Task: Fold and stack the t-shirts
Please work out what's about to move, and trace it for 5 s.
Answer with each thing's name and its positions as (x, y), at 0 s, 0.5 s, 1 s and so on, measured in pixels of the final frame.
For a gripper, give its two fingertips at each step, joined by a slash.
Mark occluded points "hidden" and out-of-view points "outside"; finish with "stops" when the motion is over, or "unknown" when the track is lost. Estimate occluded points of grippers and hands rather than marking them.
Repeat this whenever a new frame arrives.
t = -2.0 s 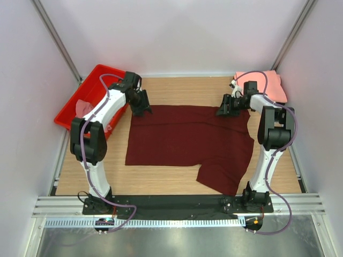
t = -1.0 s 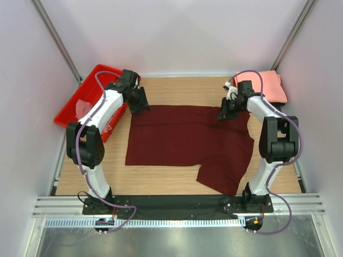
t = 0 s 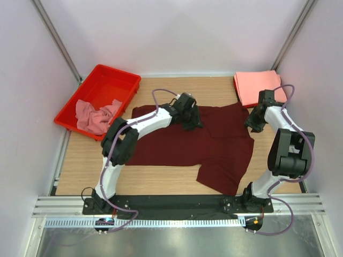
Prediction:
robot's left gripper: (196, 129)/(203, 127) (207, 131)/(213, 129) (208, 133)/(214, 130) (209, 134)/(213, 133) (210, 134)/(213, 133) (212, 134)/(214, 133) (212, 134)/(212, 134) (208, 134)/(208, 134) (207, 137)/(207, 137) (204, 139)/(204, 139) (202, 138)/(207, 136)
robot's right gripper: (246, 128)/(252, 131) (246, 130)/(250, 133) (246, 132)/(246, 132) (247, 130)/(247, 130) (247, 131)/(247, 131) (247, 130)/(247, 130) (249, 130)/(249, 130) (249, 136)/(249, 136) (250, 142)/(250, 142) (248, 142)/(249, 142) (243, 133)/(247, 137)

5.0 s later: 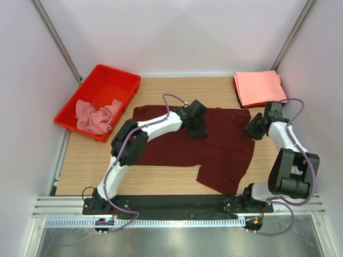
robot's left gripper: (202, 138)/(207, 136) (202, 138)/(208, 137) (205, 139)/(207, 138) (194, 135)/(200, 134) (153, 109)/(158, 107) (146, 117)/(152, 115) (142, 117)/(148, 115) (146, 103)/(149, 102) (139, 106)/(139, 106) (132, 110)/(132, 110) (139, 110)/(139, 110)
robot's right gripper: (244, 131)/(248, 135) (239, 136)/(243, 140) (241, 139)/(241, 139) (243, 143)/(244, 143) (247, 120)/(253, 127) (248, 118)/(249, 119) (251, 116)/(252, 117) (252, 116)/(253, 118) (242, 120)/(243, 121) stops

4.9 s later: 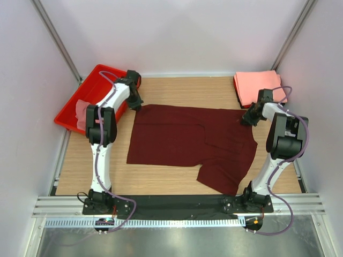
robot's left gripper: (139, 110)/(139, 110) (142, 108)/(142, 108) (139, 106)/(140, 106) (138, 104)/(142, 102) (142, 105)/(142, 105) (140, 101)/(140, 101) (137, 101)/(139, 100) (144, 103)/(144, 103) (139, 105)/(140, 105) (141, 97)/(142, 96) (150, 128)/(154, 127)
robot's right gripper: (241, 123)/(242, 123) (242, 122)/(243, 123) (242, 122)/(243, 123) (242, 122)/(243, 123) (243, 122)/(244, 123) (245, 123)/(245, 123) (245, 123)/(245, 123) (245, 123)/(245, 123) (247, 124)/(247, 124) (241, 115)/(241, 115) (213, 154)/(216, 154)

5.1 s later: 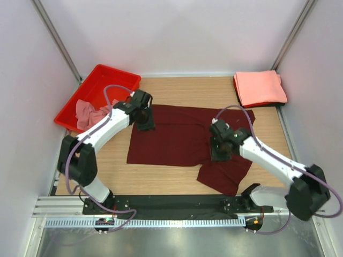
dark maroon t-shirt: (196, 144) (196, 144) (196, 144) (196, 144) (195, 143) (194, 142) (193, 141) (193, 141) (193, 141) (192, 139) (192, 137)
robot's left gripper: (150, 130)/(154, 129) (146, 138)/(152, 135) (141, 140)/(147, 137) (141, 139)/(148, 136) (147, 142)/(153, 139) (146, 141)/(150, 138) (140, 142)/(145, 138) (140, 135)/(147, 131) (140, 139)/(148, 135) (164, 153)/(172, 151) (191, 165)/(197, 165)
robot's right gripper: (212, 160)/(216, 160) (209, 184)/(217, 183) (211, 186)/(218, 186) (211, 168)/(219, 173) (230, 137)/(236, 141) (224, 131)/(229, 134) (219, 126)/(225, 129) (232, 153)/(237, 159) (233, 181)/(237, 188) (227, 161)/(231, 167) (226, 166)/(232, 172)

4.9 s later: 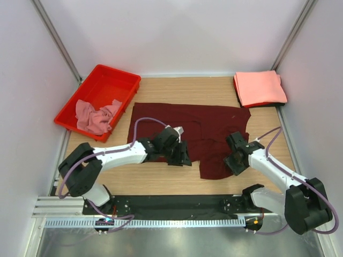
robot's left gripper: (184, 164)/(191, 164) (210, 166)/(213, 166) (220, 168)/(221, 168) (218, 164)/(220, 164) (216, 159)/(217, 158) (216, 159)/(217, 158) (215, 159)/(218, 158) (197, 150)/(202, 149) (132, 156)/(140, 151) (125, 164)/(132, 159) (125, 161)/(128, 158)
robot's right gripper: (227, 166)/(232, 172) (226, 164)/(232, 171) (228, 166)/(234, 172) (231, 171)/(235, 176) (232, 171)/(237, 177) (235, 168)/(239, 174) (238, 170)/(238, 170) (240, 159)/(240, 159) (240, 151)/(240, 151) (237, 158)/(237, 158) (237, 159)/(237, 159)

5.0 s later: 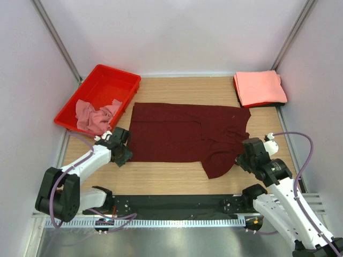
dark maroon t-shirt: (191, 135) (192, 135) (192, 135) (193, 135) (193, 135) (191, 131) (191, 127) stops
robot's left gripper: (124, 162)/(129, 158) (126, 153)/(126, 153) (125, 151)/(125, 151) (125, 153)/(125, 153) (126, 149)/(126, 149) (129, 136)/(129, 136) (129, 129)/(129, 129) (132, 122)/(132, 122) (130, 122)/(130, 122) (124, 124)/(129, 122) (125, 134)/(131, 131)
robot's right gripper: (237, 159)/(237, 159) (246, 157)/(246, 157) (250, 158)/(250, 158) (253, 163)/(253, 163) (255, 158)/(255, 158) (254, 134)/(254, 134) (253, 120)/(253, 120) (250, 121)/(250, 121) (247, 114)/(247, 114) (243, 112)/(243, 112) (243, 112)/(245, 112)

